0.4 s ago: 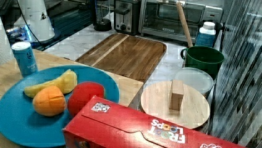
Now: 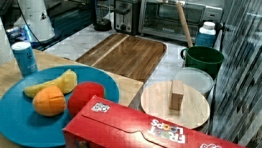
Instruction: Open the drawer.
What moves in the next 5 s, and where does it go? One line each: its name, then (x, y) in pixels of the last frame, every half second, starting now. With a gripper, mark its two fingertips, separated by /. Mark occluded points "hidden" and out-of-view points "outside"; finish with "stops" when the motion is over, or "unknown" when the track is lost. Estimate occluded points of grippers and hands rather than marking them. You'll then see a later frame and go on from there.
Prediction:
black robot gripper: outside outside outside (95, 35)/(114, 27) (96, 40)/(116, 32) (99, 47)/(118, 37) (97, 56)/(116, 46) (89, 70)/(108, 60) (87, 73)/(107, 64) (89, 73)/(109, 64) (96, 70)/(115, 61)

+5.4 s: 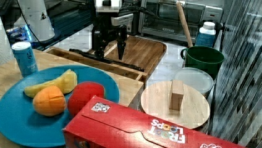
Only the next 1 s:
wooden drawer: (83, 79) (92, 72) (101, 65)
black robot gripper: (101, 67)/(120, 60) (110, 60)/(127, 54) (118, 53)/(134, 47)

